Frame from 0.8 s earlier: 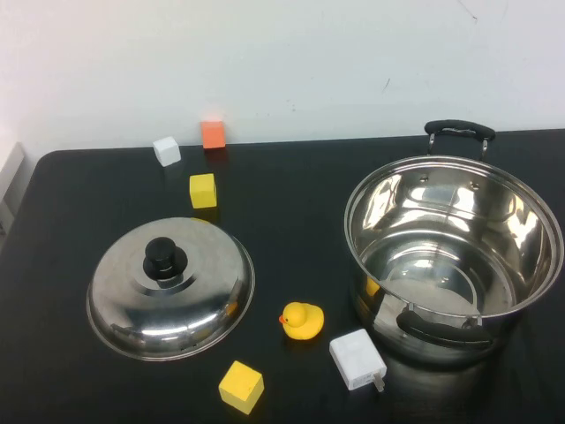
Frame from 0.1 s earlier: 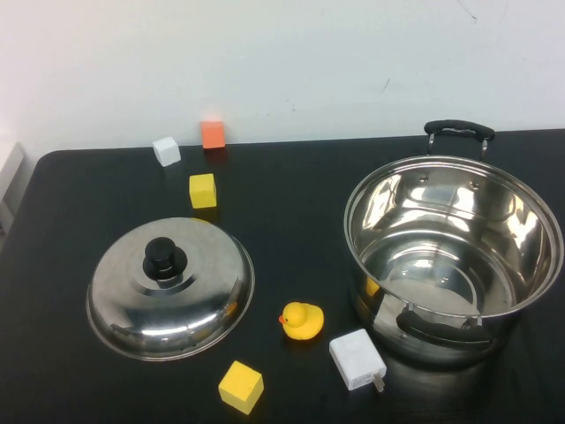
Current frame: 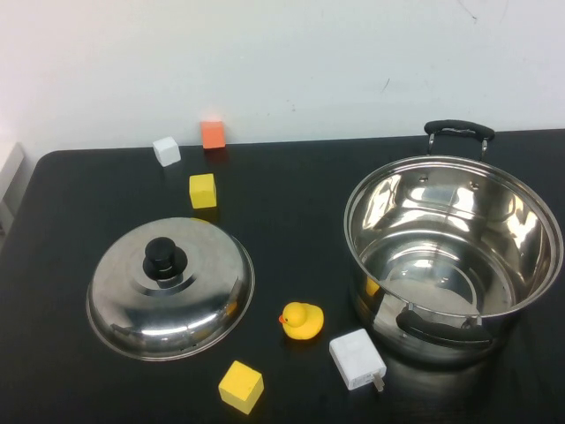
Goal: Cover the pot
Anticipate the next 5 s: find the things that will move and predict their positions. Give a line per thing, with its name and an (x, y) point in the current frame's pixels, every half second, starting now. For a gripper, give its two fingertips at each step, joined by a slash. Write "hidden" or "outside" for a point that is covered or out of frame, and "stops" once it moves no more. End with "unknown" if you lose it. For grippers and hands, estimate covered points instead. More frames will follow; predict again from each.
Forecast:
steel lid with black knob: (170, 288) (170, 288) (170, 288) (170, 288) (170, 288) (170, 288) (170, 288) (172, 289) (176, 266) (226, 124) (439, 171)
robot's left gripper: outside outside outside outside outside (49, 178)/(67, 181) (131, 219)/(176, 234) (152, 244)/(191, 256) (167, 233)/(190, 241) (209, 58)/(240, 76) (432, 94)/(463, 114)

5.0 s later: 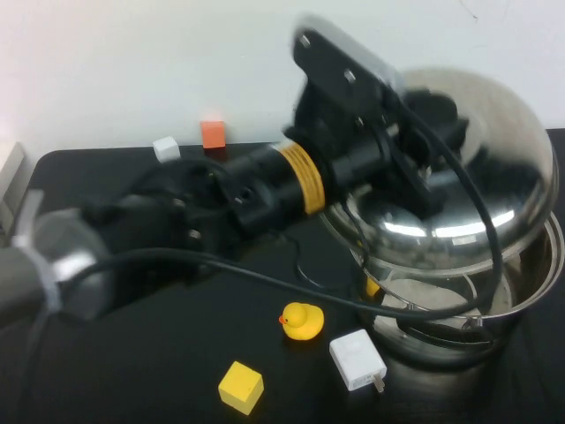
steel lid with black knob: (439, 171) (452, 217) (456, 207) (453, 227) (462, 235) (457, 229) (450, 227) stops
robot's left gripper: (432, 94)/(463, 114) (448, 150)/(475, 169) (454, 127)/(482, 140) (465, 172)/(489, 192) (482, 175)/(504, 198) (470, 166)/(493, 186) (462, 172)/(487, 189) (456, 163)/(490, 187) (381, 10)/(405, 27) (142, 11)/(143, 11) (66, 229)/(66, 229)

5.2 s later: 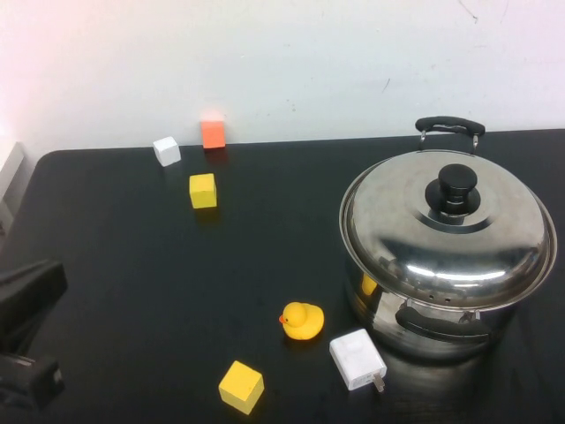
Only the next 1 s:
robot's left gripper: (75, 269)/(75, 269) outside outside

